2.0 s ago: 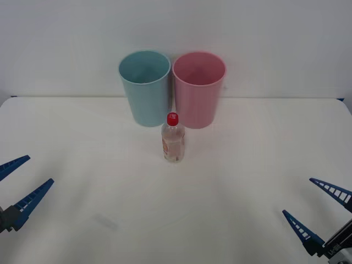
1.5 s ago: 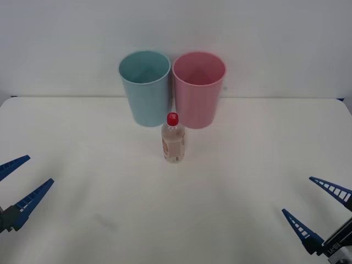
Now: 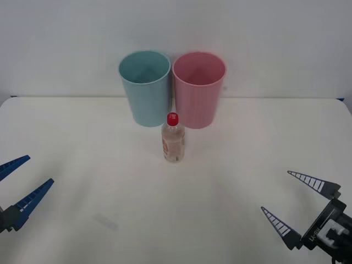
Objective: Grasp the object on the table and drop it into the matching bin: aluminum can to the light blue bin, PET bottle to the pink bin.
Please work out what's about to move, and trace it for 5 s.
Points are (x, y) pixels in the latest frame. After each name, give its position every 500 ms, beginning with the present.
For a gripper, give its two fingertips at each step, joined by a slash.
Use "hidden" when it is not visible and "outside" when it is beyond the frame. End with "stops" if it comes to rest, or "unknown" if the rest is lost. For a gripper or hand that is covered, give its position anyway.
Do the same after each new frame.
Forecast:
robot's right gripper: (266, 207)/(291, 174) (249, 201)/(272, 170) (233, 194)/(253, 164) (217, 179)/(235, 152) (194, 171)/(214, 145) (176, 165)/(197, 141) (164, 156)/(184, 135) (155, 148)/(175, 128) (157, 147)/(172, 131) (163, 142)/(168, 137) (166, 143)/(171, 137)

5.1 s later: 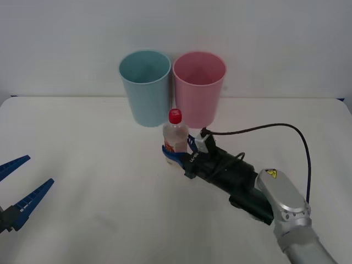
clear PET bottle with red cap: (176, 140) (188, 130) (196, 107) (194, 74) (198, 43) (202, 28) (202, 28) (196, 58) (193, 81) stops
robot's right gripper: (165, 142)/(171, 137) (174, 135)/(179, 129) (179, 112)/(185, 106) (176, 80)/(182, 74) (183, 46)/(189, 40) (191, 27)/(197, 23) (193, 28)/(199, 25) (182, 33)/(208, 20) (182, 36)/(209, 22) (197, 57)/(224, 37) (218, 90)/(245, 65)

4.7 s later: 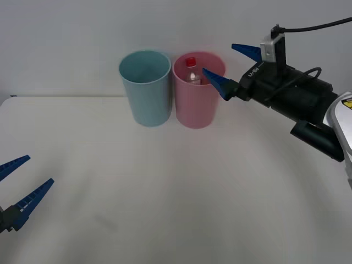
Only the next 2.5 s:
robot's right gripper: (206, 70)/(233, 48) (229, 109)/(254, 81) (254, 145)/(276, 115) (279, 173)/(301, 146) (297, 190)/(320, 164) (298, 192)/(320, 166)

